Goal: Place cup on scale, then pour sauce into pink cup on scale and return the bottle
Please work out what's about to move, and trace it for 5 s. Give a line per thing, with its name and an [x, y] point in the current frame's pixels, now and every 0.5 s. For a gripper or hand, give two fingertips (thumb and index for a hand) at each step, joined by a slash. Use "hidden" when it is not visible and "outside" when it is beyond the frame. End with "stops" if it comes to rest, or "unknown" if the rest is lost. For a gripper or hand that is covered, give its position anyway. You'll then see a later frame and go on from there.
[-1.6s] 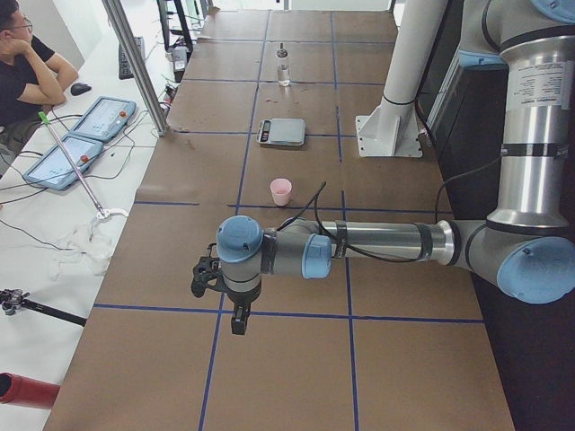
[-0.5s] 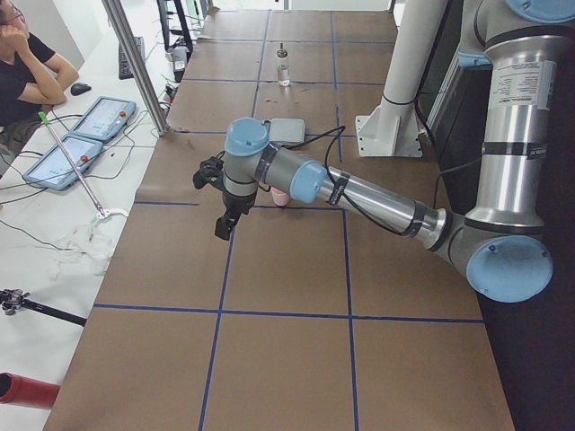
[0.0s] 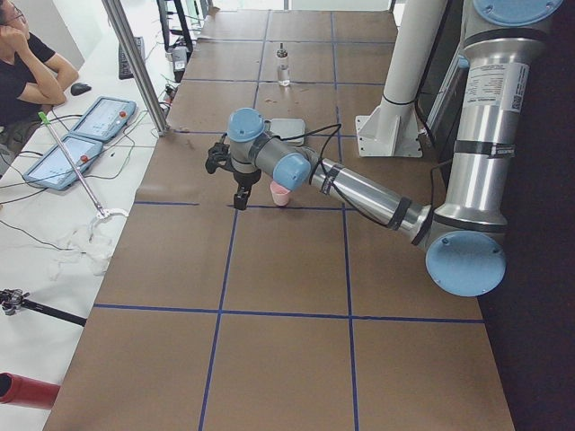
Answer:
pink cup: [281, 192] [281, 192] [281, 192] [281, 192] [281, 191] [280, 187] [279, 161] [278, 135] [278, 112] [282, 117] [284, 119]
seated person's raised hand: [11, 31]/[2, 27] [10, 31]/[1, 26] [8, 31]/[1, 26] [7, 33]/[0, 28] [10, 31]/[4, 24] [13, 30]/[7, 21] [13, 30]/[9, 21] [14, 30]/[11, 21] stops
robot's left gripper: [242, 209]/[252, 185] [270, 197]/[269, 175] [279, 202]/[276, 182] [282, 206]/[280, 186] [284, 206]/[282, 187] [284, 197]/[283, 195] [290, 173]/[289, 173] [282, 128]/[282, 127] [284, 118]/[283, 118] [286, 122]/[285, 122] [289, 125]/[289, 124]

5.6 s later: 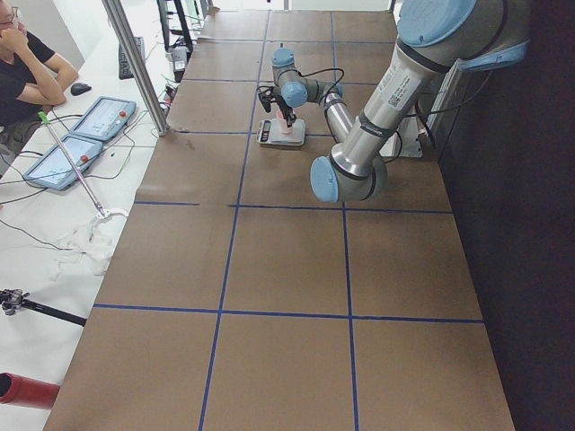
robot's left gripper: [290, 127]/[287, 122] [290, 119]/[282, 104] [277, 115]/[271, 98] [256, 126]/[254, 107] [241, 140]/[243, 120] [232, 162]/[239, 143] [214, 202]/[232, 184] [216, 238]/[238, 220] [212, 250]/[233, 231] stops
robot's right gripper: [270, 4]/outside [270, 2]/outside outside [297, 5]/outside [307, 31]/[309, 24] [309, 50]/[311, 42] [303, 66]/[305, 57] [298, 69]/[299, 59] [295, 72]/[296, 61] [290, 76]/[291, 65] [287, 77]/[288, 65]

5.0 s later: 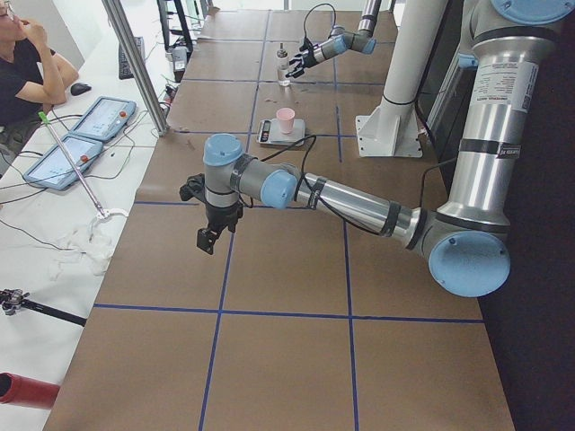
clear glass sauce bottle: [283, 67] [283, 67] [282, 67] [281, 65] [275, 60] [270, 55] [265, 51] [263, 48] [264, 53] [271, 69] [273, 71]
robot's left gripper: [210, 252]/[231, 233] [210, 252]/[231, 232] [208, 250]/[229, 230] [207, 247]/[227, 227] [206, 246]/[226, 226] [206, 247]/[226, 227] [202, 274]/[224, 252] [214, 307]/[235, 281] [214, 310]/[234, 283] [206, 309]/[225, 282] [205, 308]/[224, 281]
robot's right gripper: [287, 77]/[288, 65] [284, 77]/[286, 66] [279, 76]/[281, 65] [277, 76]/[279, 65] [272, 71]/[273, 63] [265, 65]/[265, 57] [261, 61]/[259, 51] [258, 56]/[255, 43] [259, 65]/[255, 51] [266, 78]/[263, 64] [268, 83]/[266, 68]

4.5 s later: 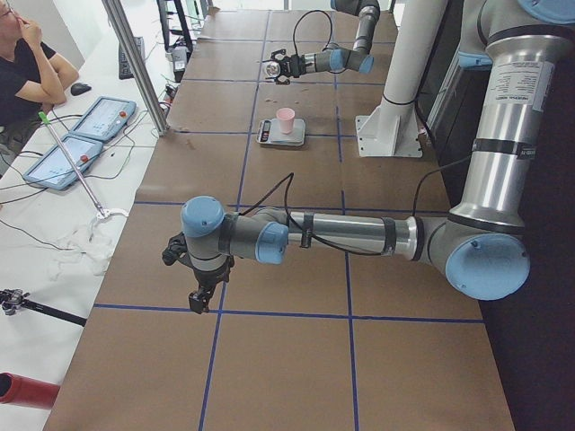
clear glass sauce bottle: [271, 69] [273, 71] [275, 74] [276, 74] [276, 70] [276, 66] [276, 63] [278, 63] [280, 68] [281, 75] [280, 78]
robot's right gripper: [266, 78]/[263, 64] [268, 83]/[266, 68] [267, 79]/[265, 65] [268, 76]/[266, 64] [268, 74]/[266, 64] [269, 69]/[268, 61] [270, 64]/[269, 58] [272, 67]/[271, 59] [272, 73]/[272, 63] [273, 81]/[273, 68] [274, 87]/[273, 72]

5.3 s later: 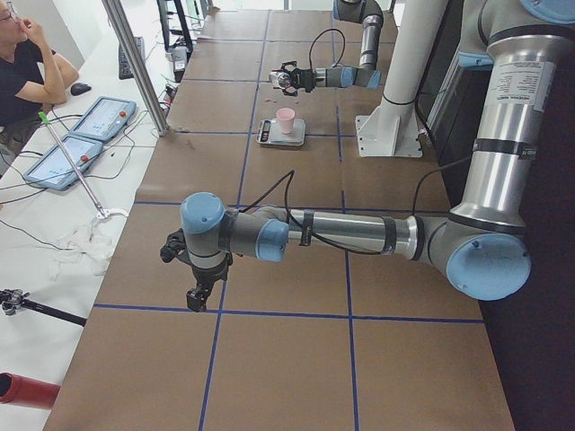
clear glass sauce bottle: [279, 79] [282, 78] [284, 76] [285, 75] [284, 73] [283, 68] stops
robot's left gripper: [203, 308]/[223, 280] [203, 306]/[223, 280] [201, 300]/[221, 274] [198, 297]/[219, 270] stops
robot's right gripper: [274, 88]/[273, 73] [275, 85]/[274, 71] [279, 84]/[277, 72] [281, 83]/[280, 74] [279, 80]/[279, 72] [277, 75]/[277, 67] [278, 72]/[278, 64] stops

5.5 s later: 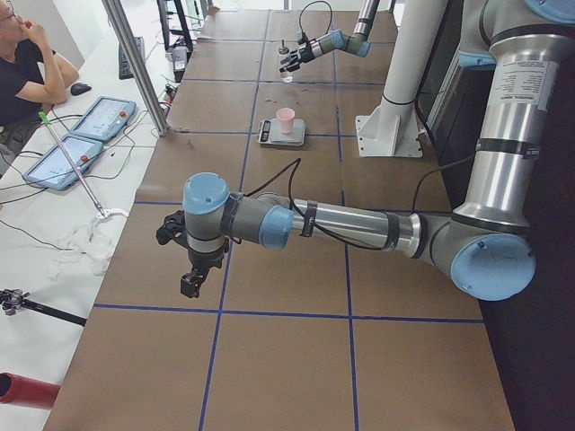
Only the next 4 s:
robot's right gripper: [281, 71]/[280, 64] [281, 72]/[281, 65] [282, 73]/[282, 63] [284, 75]/[283, 65] [286, 72]/[285, 62] [288, 69]/[287, 58] [292, 70]/[290, 59] [299, 66]/[297, 56] [312, 61]/[310, 50]

